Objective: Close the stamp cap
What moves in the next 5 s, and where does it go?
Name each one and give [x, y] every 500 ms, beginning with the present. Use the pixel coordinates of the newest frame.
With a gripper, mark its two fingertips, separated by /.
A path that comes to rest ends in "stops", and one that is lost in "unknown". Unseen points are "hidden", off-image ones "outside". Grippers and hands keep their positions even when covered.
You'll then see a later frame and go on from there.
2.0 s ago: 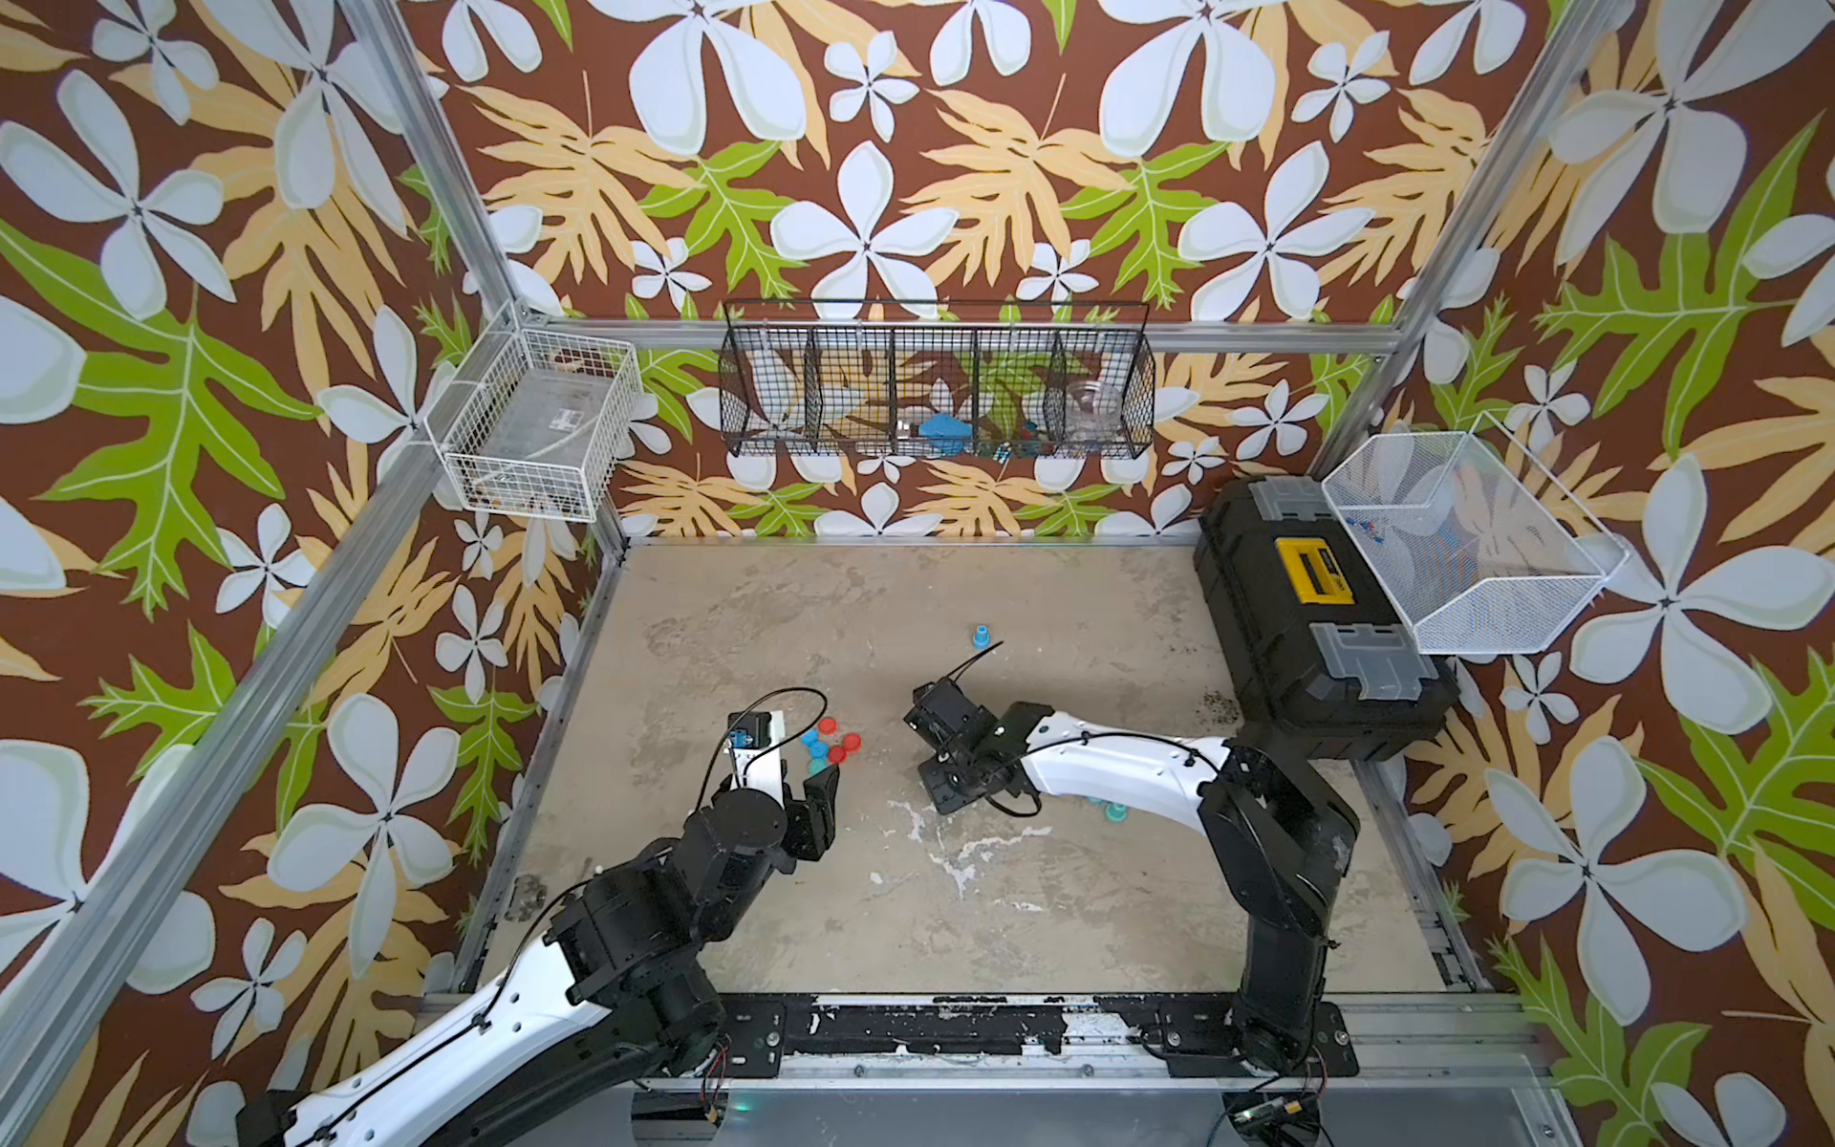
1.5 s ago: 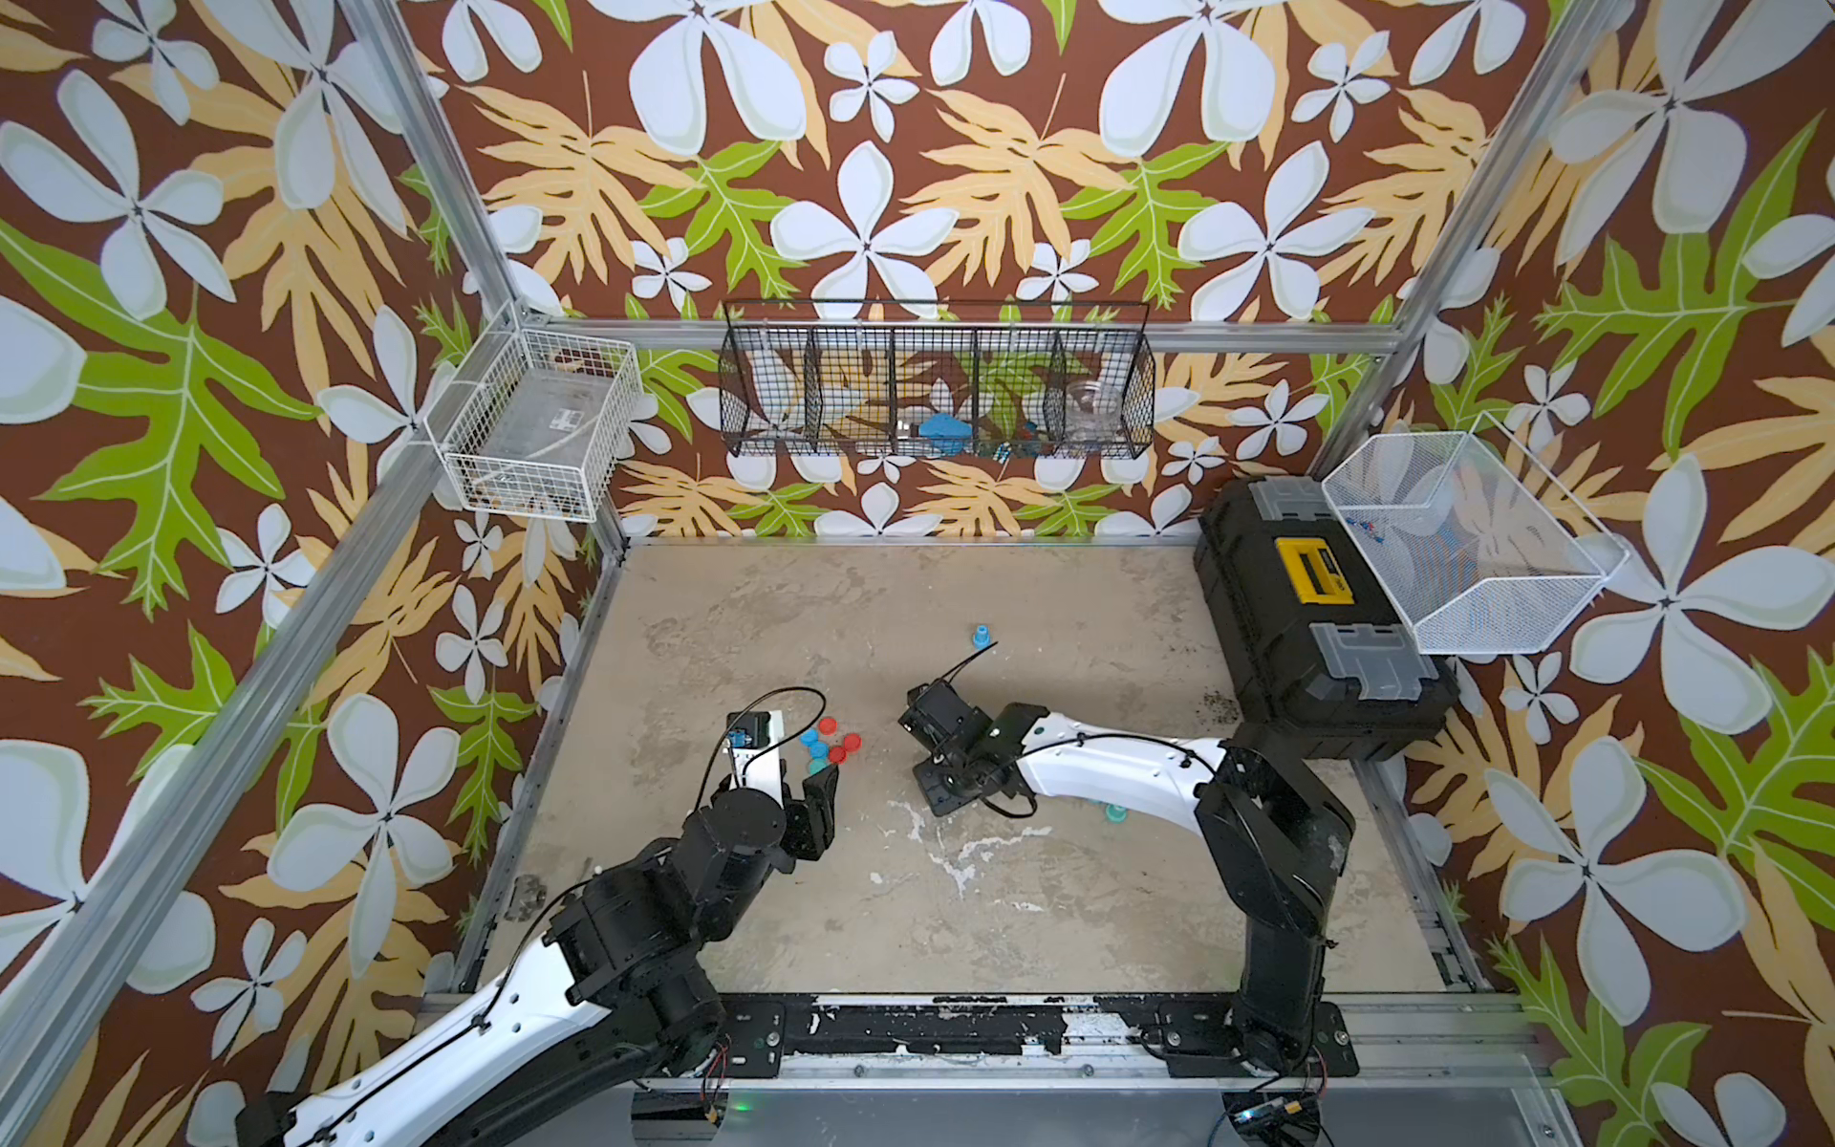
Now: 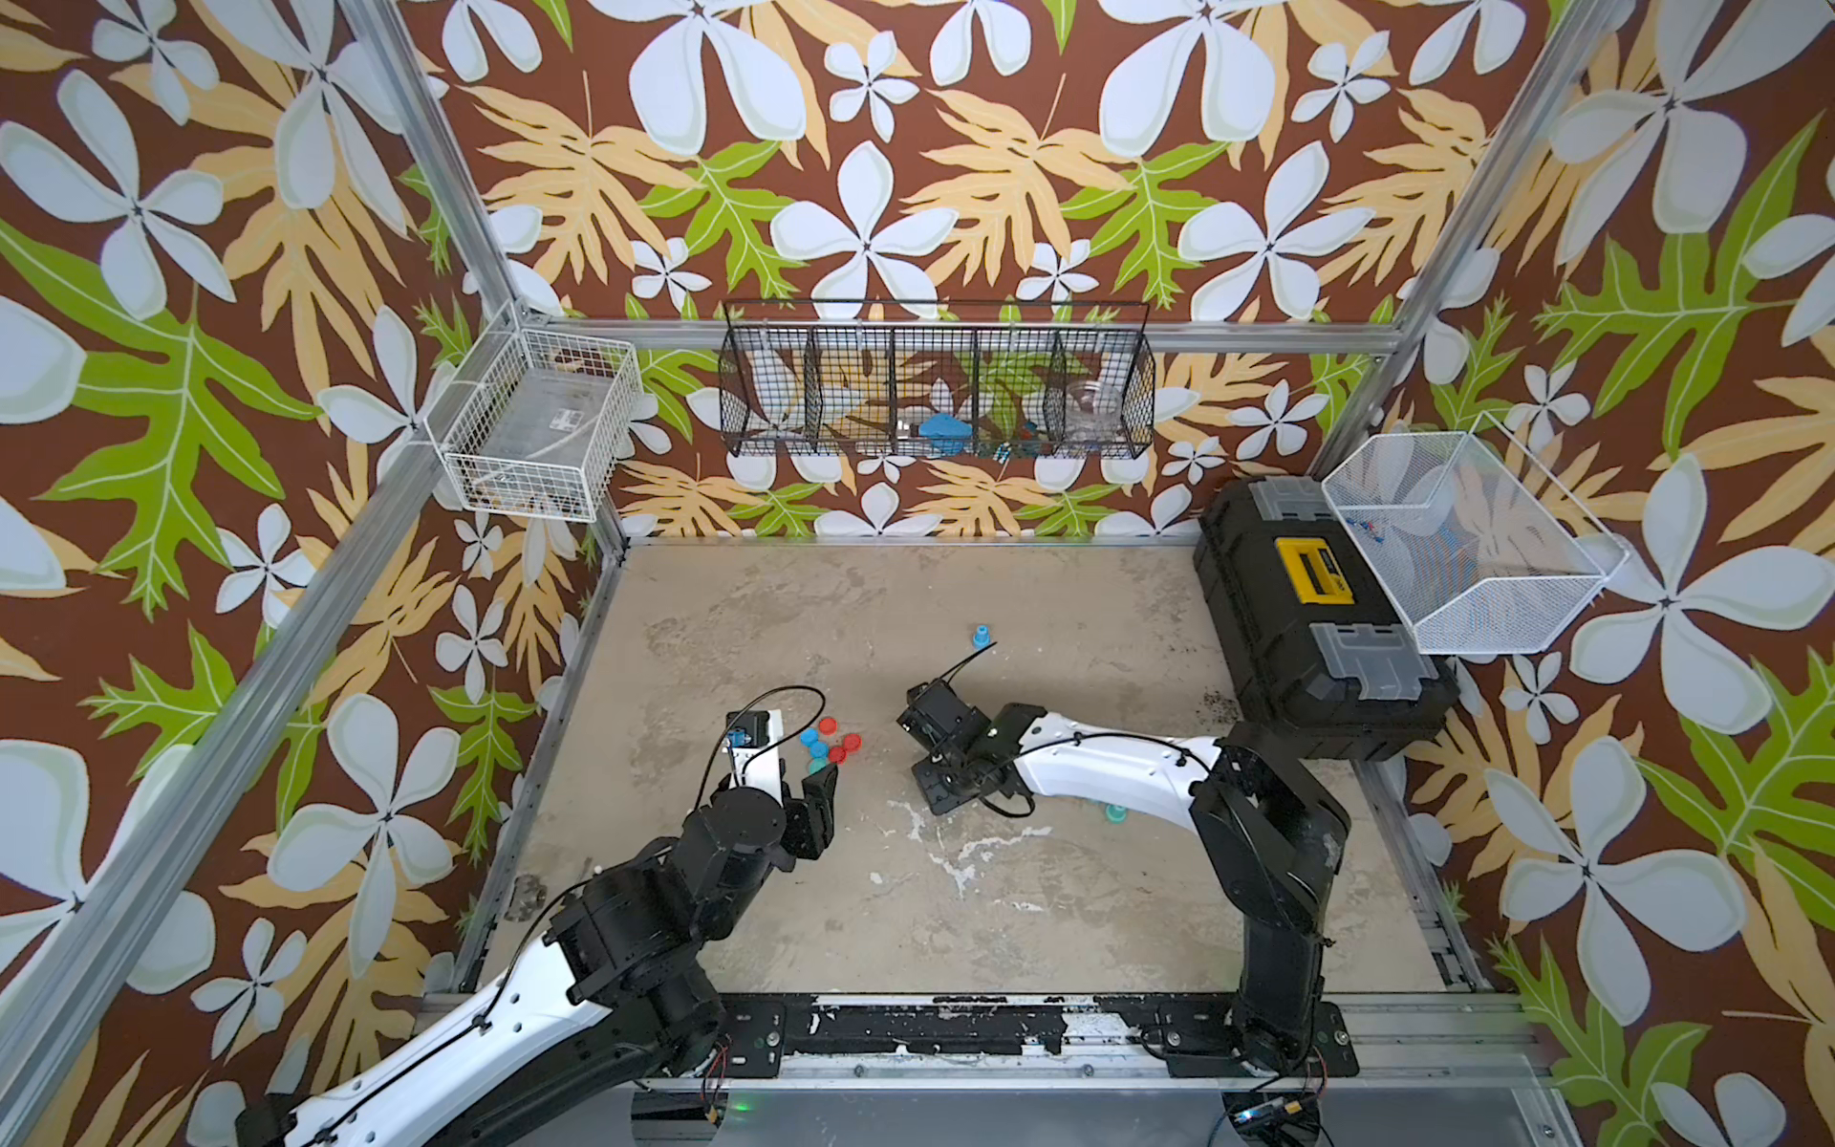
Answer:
robot's left gripper: [787, 765]/[836, 768] [787, 765]/[836, 768] [787, 765]/[837, 768] [787, 765]/[836, 768] [787, 765]/[836, 768] [785, 764]/[835, 767] [785, 764]/[834, 766] [785, 764]/[834, 766] [789, 766]/[838, 768] [803, 742]/[847, 737] [818, 719]/[856, 707]
robot's right gripper: [937, 783]/[948, 778] [938, 781]/[948, 776] [937, 782]/[948, 777] [990, 733]/[1001, 729] [1005, 663]/[1015, 660] [1004, 636]/[1014, 634] [1004, 634]/[1014, 632] [1000, 637]/[1018, 634] [1015, 644]/[1037, 639] [1062, 743]/[1088, 736] [1088, 779]/[1114, 773]

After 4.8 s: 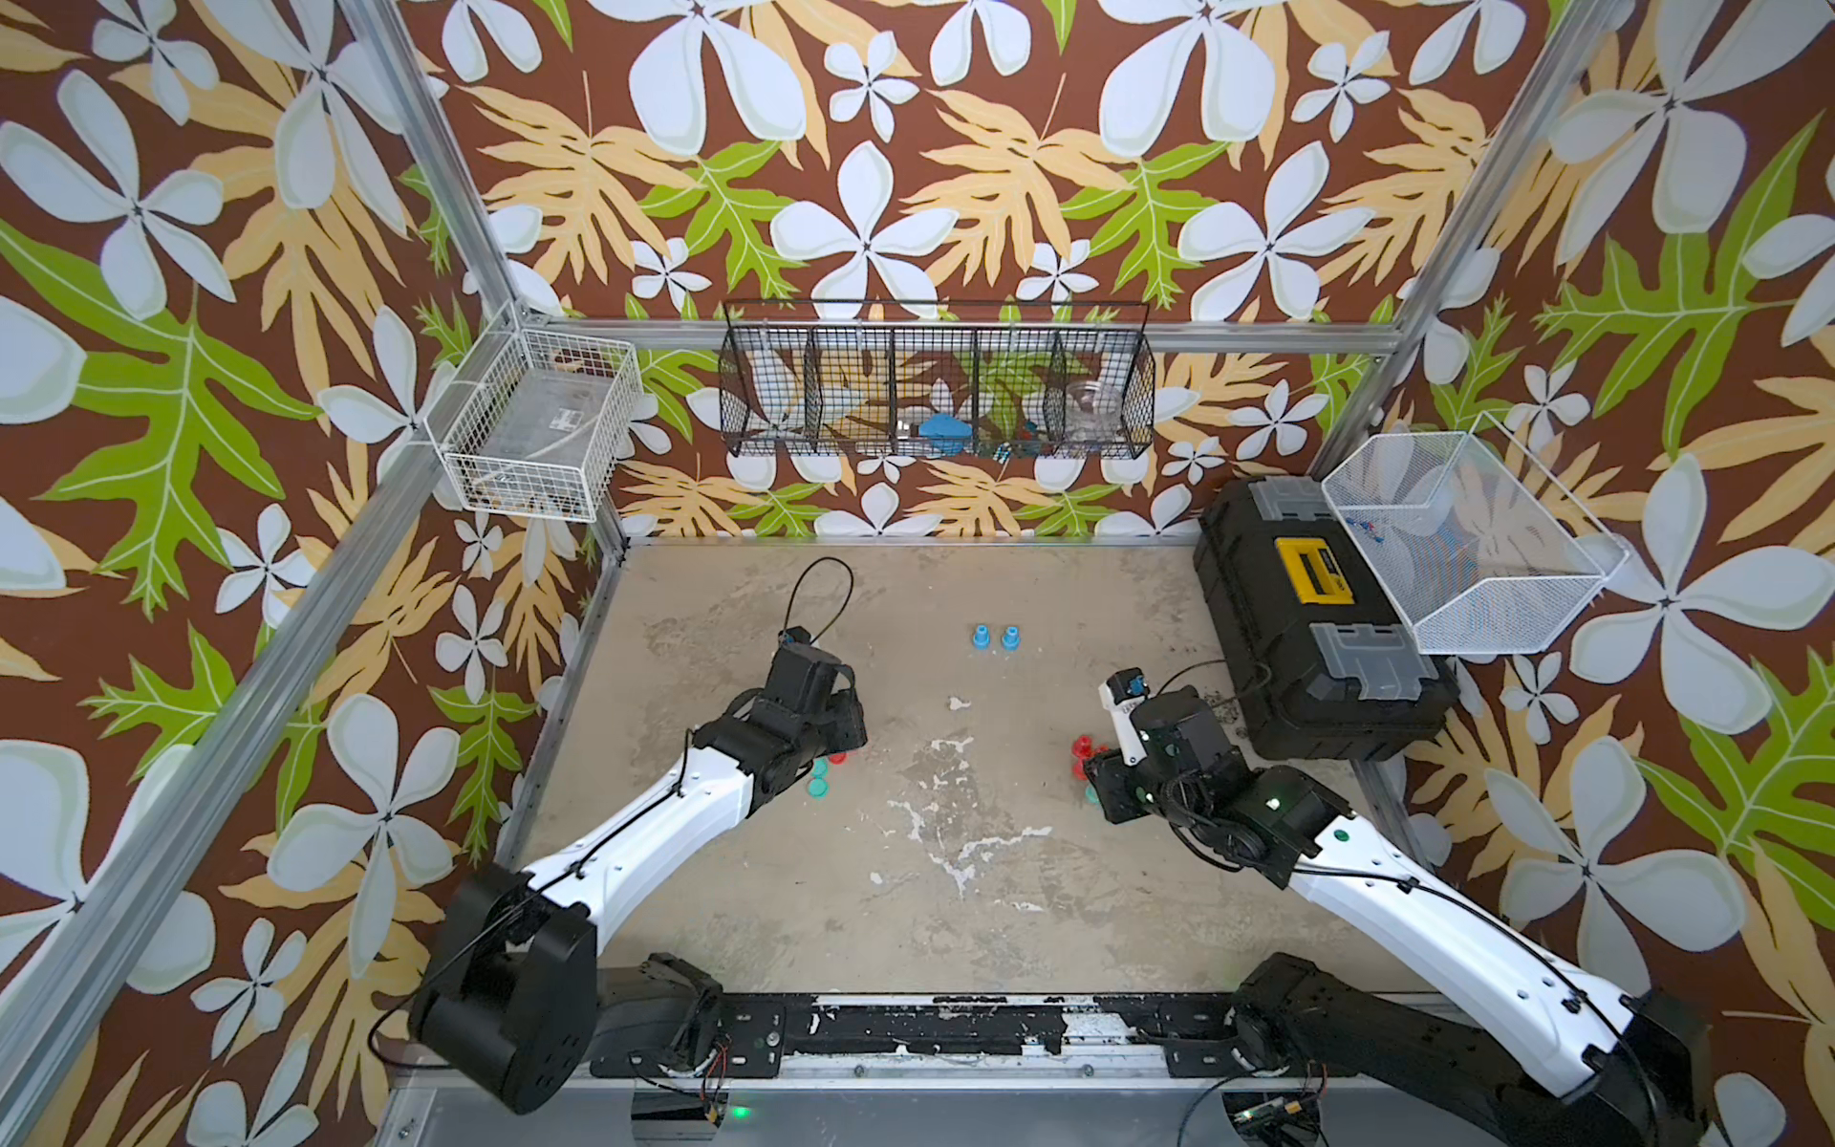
robot's left gripper: [820, 719]/[860, 710] [818, 729]/[855, 716] [809, 733]/[845, 717] [809, 737]/[844, 722] [813, 714]/[847, 699] [855, 687]/[888, 677] [925, 722]/[962, 721] [945, 760]/[983, 761] [938, 754]/[978, 757] [843, 735]/[889, 739] [795, 762]/[843, 766]

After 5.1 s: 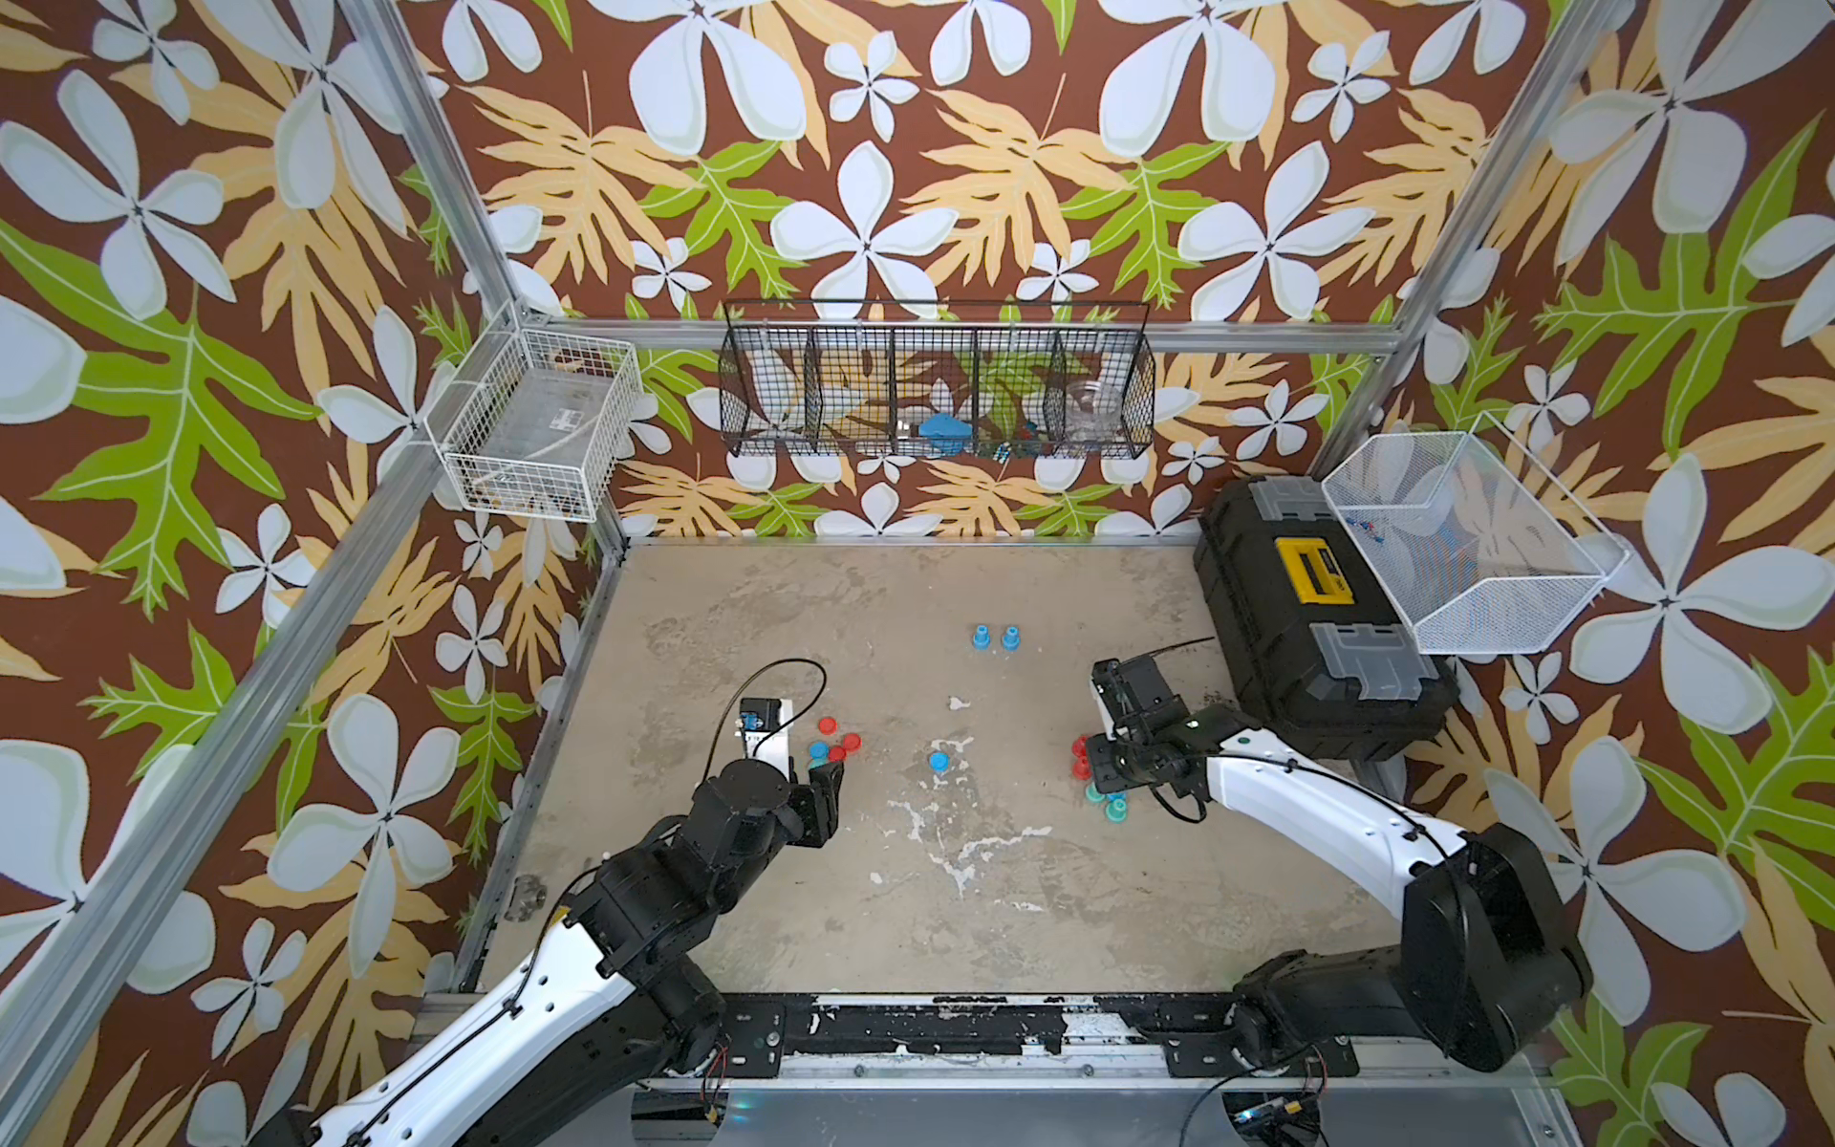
robot's right gripper: [1099, 763]/[1119, 759] [1102, 772]/[1122, 768] [1097, 768]/[1116, 764] [1101, 768]/[1119, 765] [1099, 772]/[1113, 770] [1100, 747]/[1111, 745] [1047, 728]/[1058, 724] [955, 755]/[965, 750] [935, 753]/[945, 748] stops

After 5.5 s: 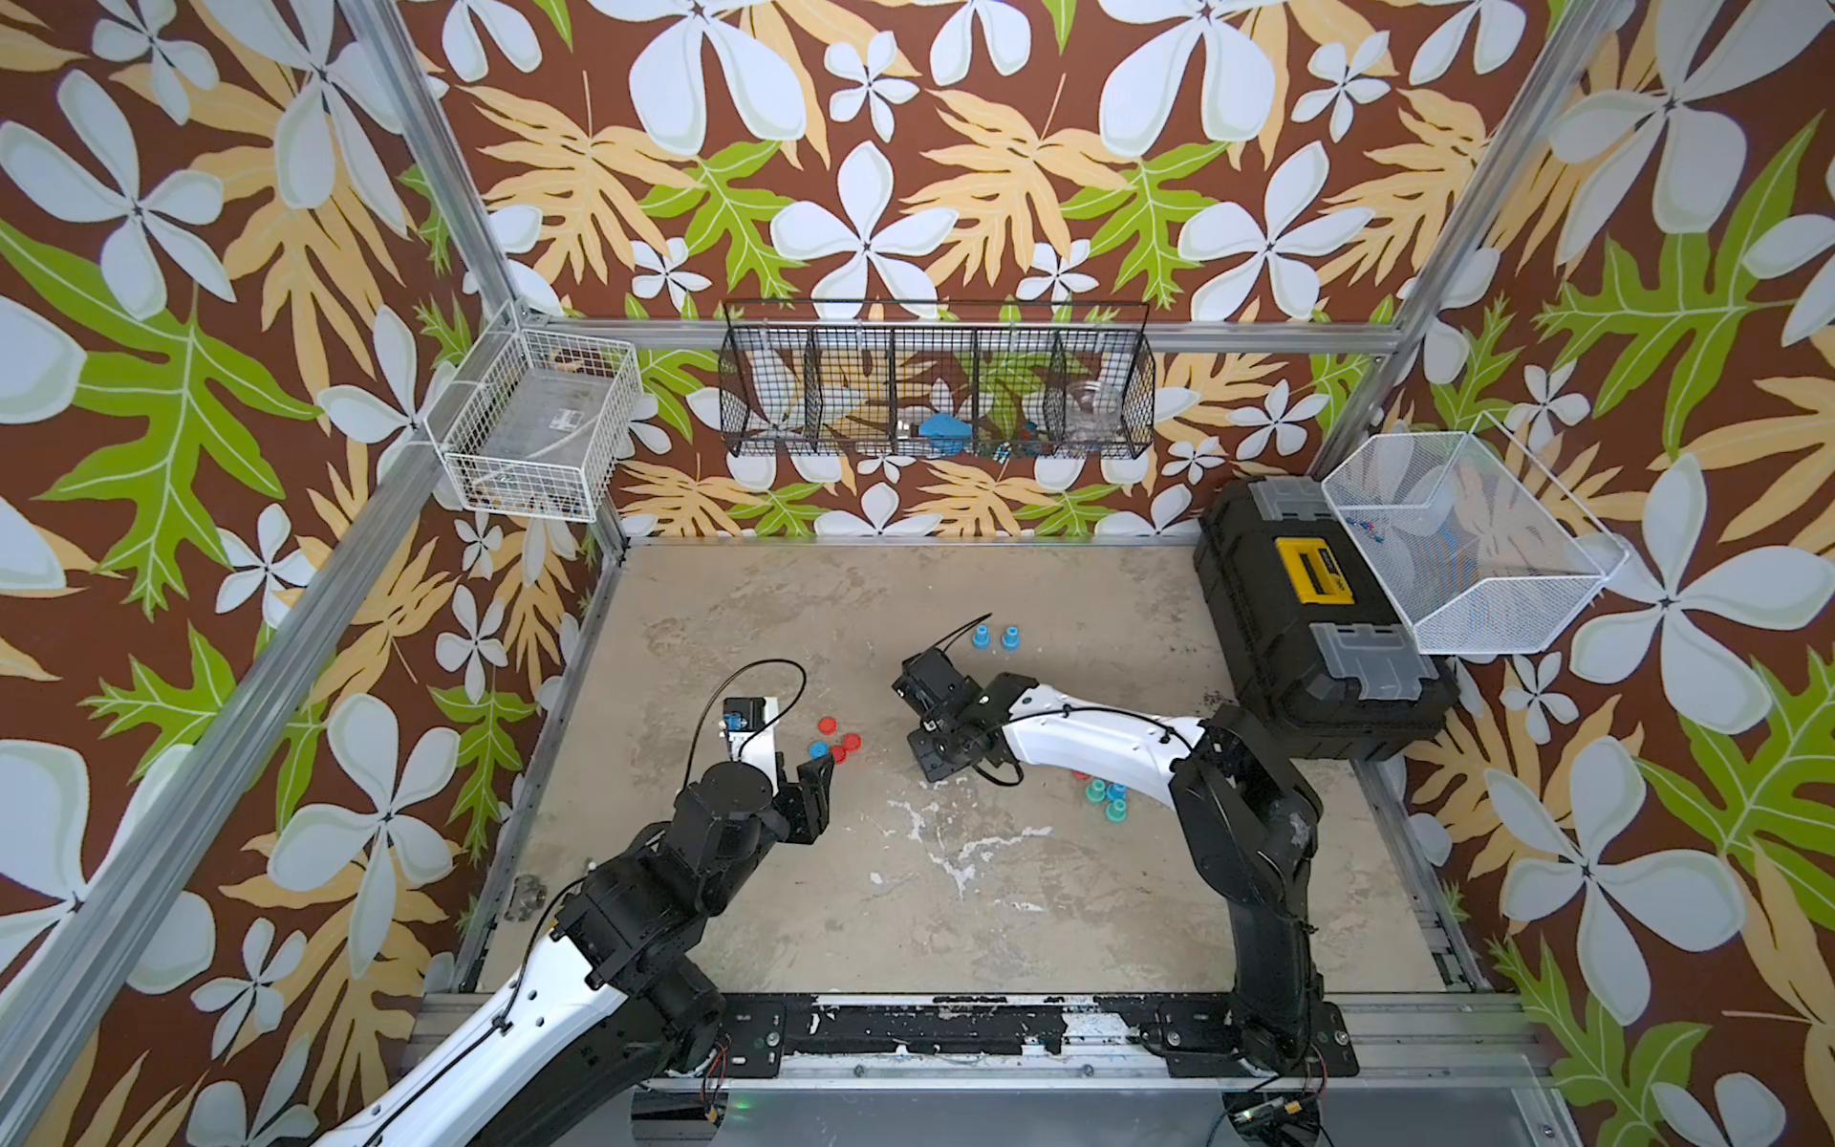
robot's left gripper: [785, 758]/[832, 759] [784, 757]/[831, 758] [784, 757]/[830, 758] [784, 756]/[831, 758] [784, 756]/[831, 758] [784, 756]/[831, 758] [784, 756]/[831, 758] [784, 756]/[831, 758] [789, 759]/[835, 761] [818, 747]/[858, 740] [824, 741]/[855, 732]
robot's right gripper: [934, 752]/[944, 747] [934, 754]/[944, 749] [930, 760]/[940, 755] [949, 741]/[959, 737] [1029, 675]/[1039, 674] [1027, 633]/[1037, 631] [1027, 633]/[1037, 631] [1027, 632]/[1048, 628] [1045, 698]/[1068, 692] [1082, 768]/[1107, 762] [1094, 786]/[1116, 781]

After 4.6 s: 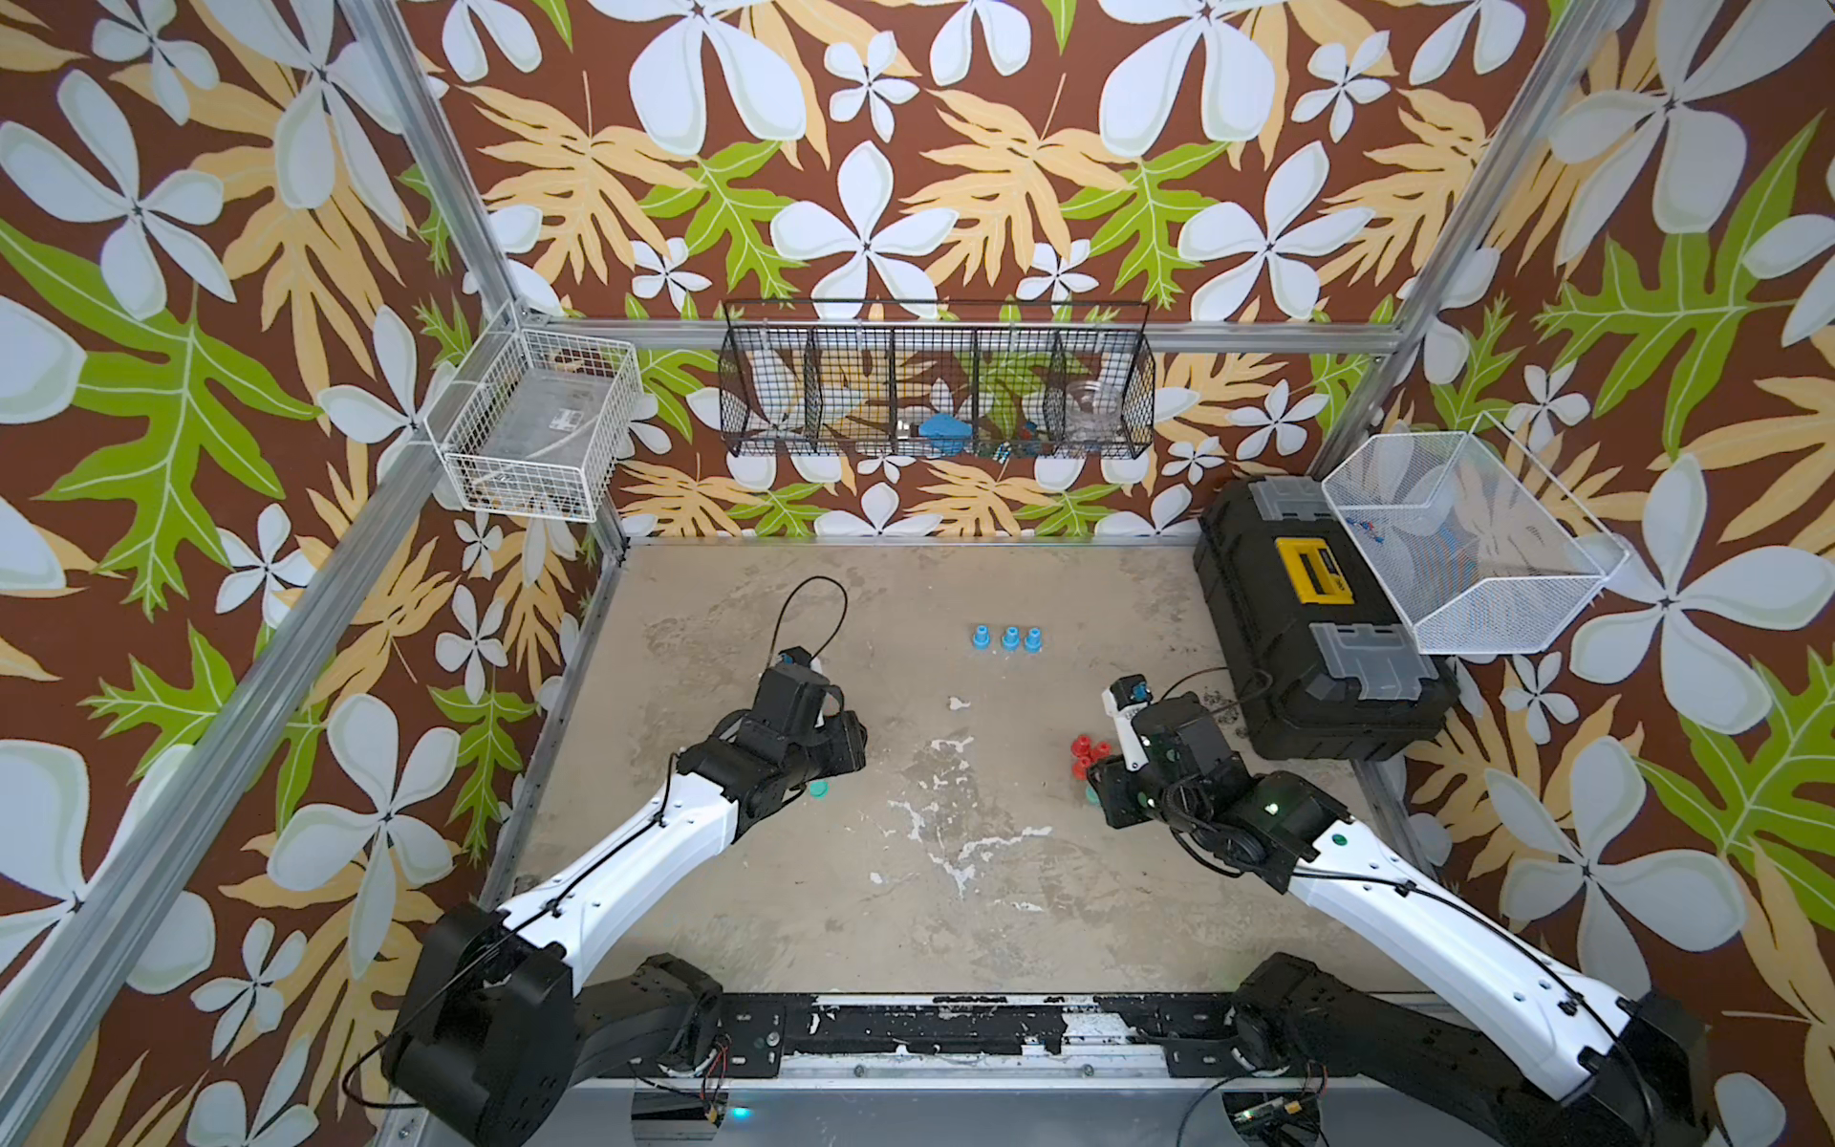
robot's left gripper: [825, 741]/[864, 733] [823, 743]/[846, 735] [820, 744]/[823, 743] [818, 744]/[819, 743] [817, 747]/[819, 747] [791, 775]/[793, 774] [776, 815]/[777, 814] [825, 837]/[827, 837] [889, 820]/[890, 819] [946, 787]/[947, 787] [954, 781]/[964, 781]

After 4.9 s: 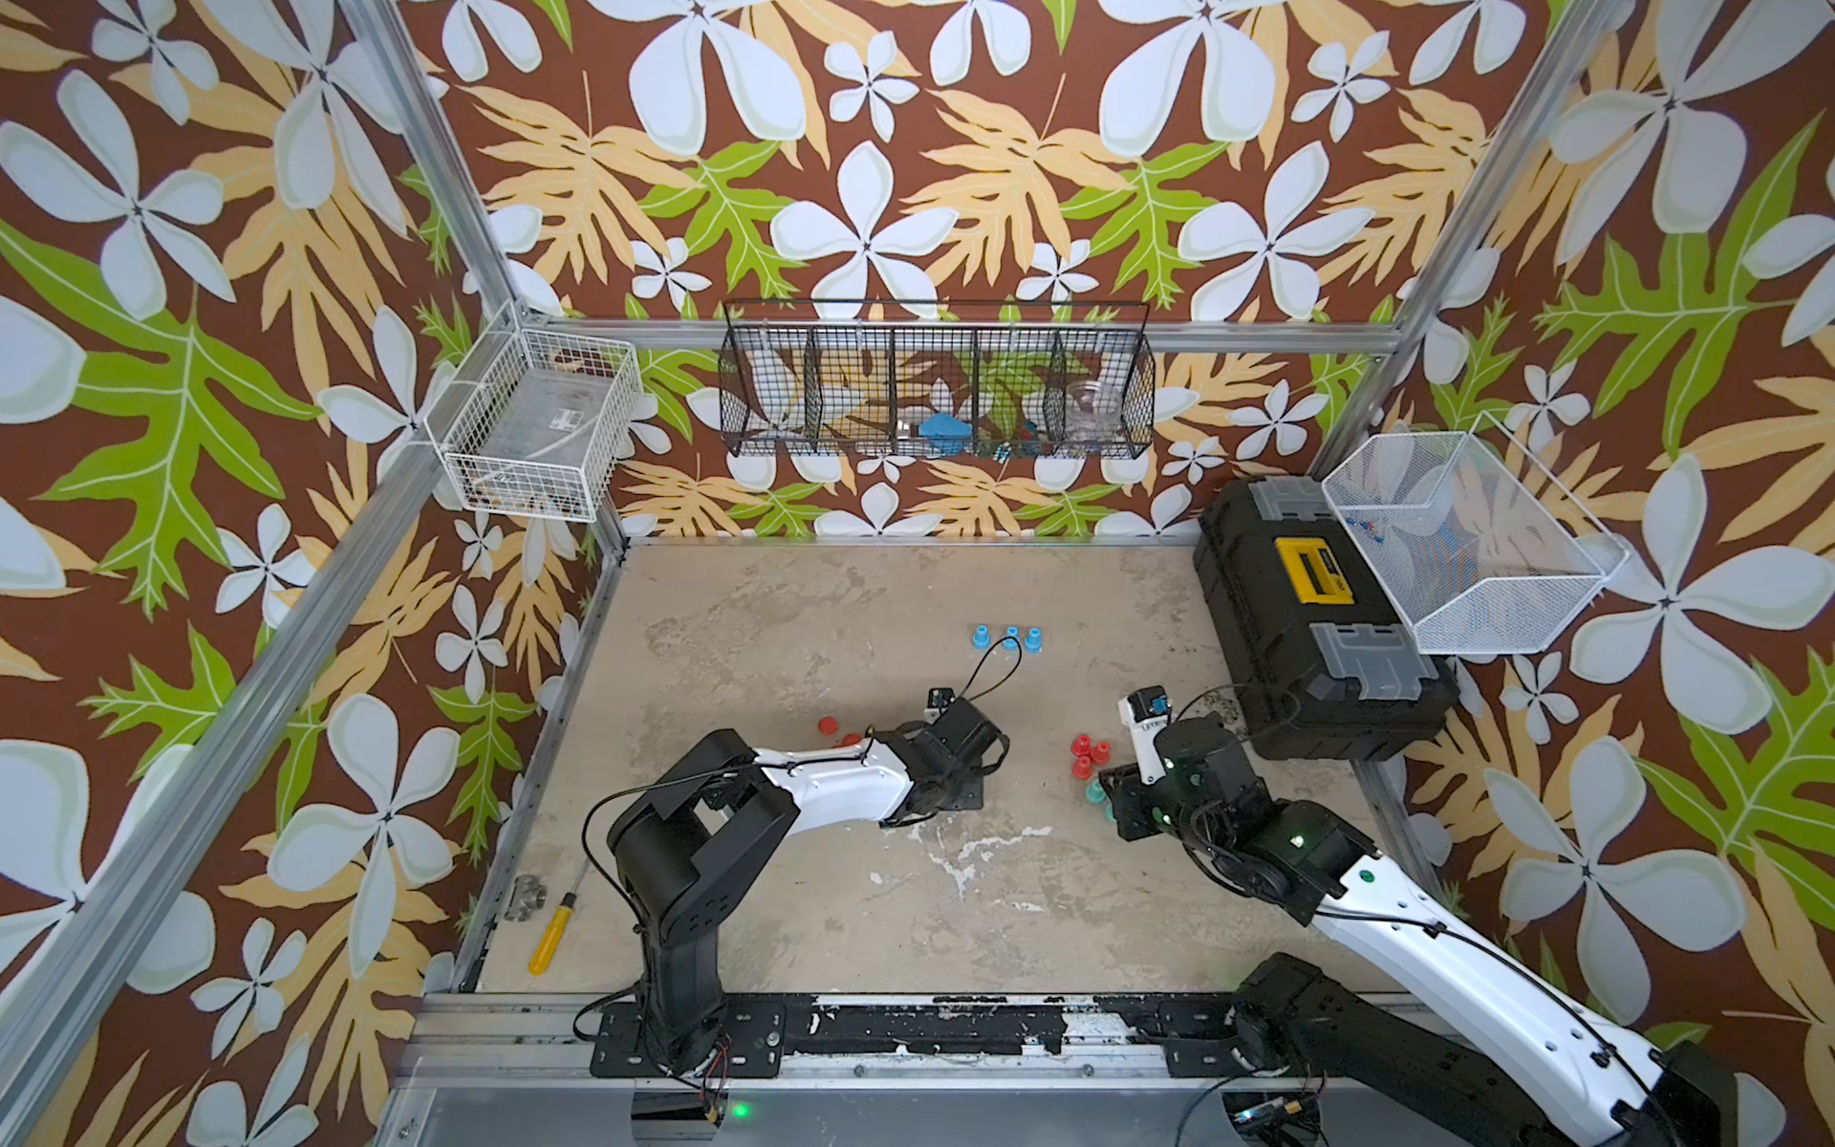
robot's left gripper: [955, 784]/[960, 784] [952, 767]/[972, 768] [893, 710]/[948, 714] [797, 746]/[847, 750] stops
robot's right gripper: [1099, 779]/[1118, 775] [1100, 779]/[1118, 774] [1101, 781]/[1125, 776] [1119, 769]/[1151, 766] [1114, 787]/[1142, 784] [1111, 786]/[1135, 783] [1111, 785]/[1132, 782] [1112, 789]/[1129, 787] [1113, 778]/[1123, 777] [1059, 737]/[1069, 735] [962, 778]/[971, 773]

